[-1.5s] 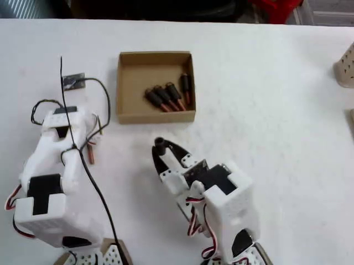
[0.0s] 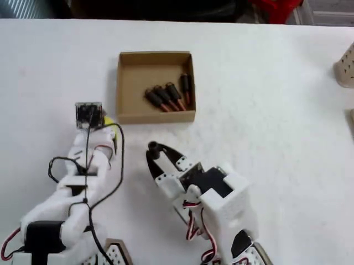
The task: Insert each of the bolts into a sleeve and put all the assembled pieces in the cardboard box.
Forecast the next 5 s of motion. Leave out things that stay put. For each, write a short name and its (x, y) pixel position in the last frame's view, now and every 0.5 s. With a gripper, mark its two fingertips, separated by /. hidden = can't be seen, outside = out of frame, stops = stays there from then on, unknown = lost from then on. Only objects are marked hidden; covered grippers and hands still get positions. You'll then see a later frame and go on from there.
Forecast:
copper-colored bolt: (103, 116) (110, 112) (117, 108) (123, 107) (128, 110) (135, 113) (143, 118) (146, 122) (145, 123) (146, 125) (147, 130)
left gripper: (99, 116)/(106, 115) (107, 112)/(115, 110) (115, 108)/(123, 105) (121, 107)/(131, 103) (126, 110)/(136, 107) (132, 113)/(143, 111) (139, 119)/(151, 118) (142, 123)/(154, 121) (141, 123)/(152, 121) (142, 126)/(153, 124) (143, 131)/(153, 129)

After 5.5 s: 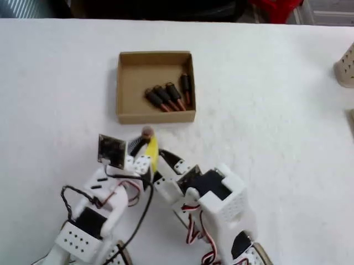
copper-colored bolt: (148, 136) (150, 141) (152, 146) (152, 150) (153, 153) (153, 153) (153, 154) (154, 154) (161, 145) (178, 131) (186, 108)
black sleeve: hidden hidden (153, 154) (153, 154) (154, 155) (154, 155) (154, 155) (154, 155) (161, 147) (178, 133) (186, 110)
left gripper: (144, 137)/(154, 136) (145, 140)/(159, 141) (145, 142)/(164, 145) (141, 143)/(165, 147) (136, 144)/(165, 150) (133, 140)/(163, 142) (115, 144)/(136, 144) (93, 151)/(103, 150) (83, 161)/(90, 160) (79, 161)/(86, 160) (77, 162)/(85, 161)
right gripper: (147, 156)/(158, 149) (147, 156)/(158, 149) (147, 156)/(158, 149) (147, 156)/(158, 149) (147, 156)/(158, 149) (147, 156)/(158, 149) (147, 156)/(158, 149) (147, 156)/(159, 149) (154, 147)/(166, 140) (172, 132)/(183, 128) (180, 111)/(191, 107)

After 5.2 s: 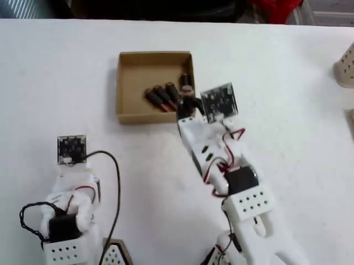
copper-colored bolt: (186, 97) (179, 72) (181, 78) (181, 83) (179, 89) (177, 95) stops
black sleeve: (186, 99) (179, 72) hidden hidden hidden (175, 91) stops
assembled bolt and sleeve: (157, 100) (157, 100) (157, 100) (157, 101) (154, 101) (152, 102) (149, 104) stops
assembled bolt and sleeve: (165, 98) (165, 98) (165, 98) (165, 98) (163, 99) (161, 100) stops
assembled bolt and sleeve: (175, 96) hidden (175, 96) (175, 96) (172, 97) (170, 98) stops
right gripper: (180, 100)/(192, 97) (174, 75)/(185, 72) (176, 79)/(187, 76) (176, 83)/(186, 80) (173, 88)/(183, 83) (172, 89)/(183, 83) (183, 77)/(194, 72) (216, 71)/(229, 68) (233, 113)/(243, 110) (222, 165)/(230, 160) (220, 183)/(227, 179)

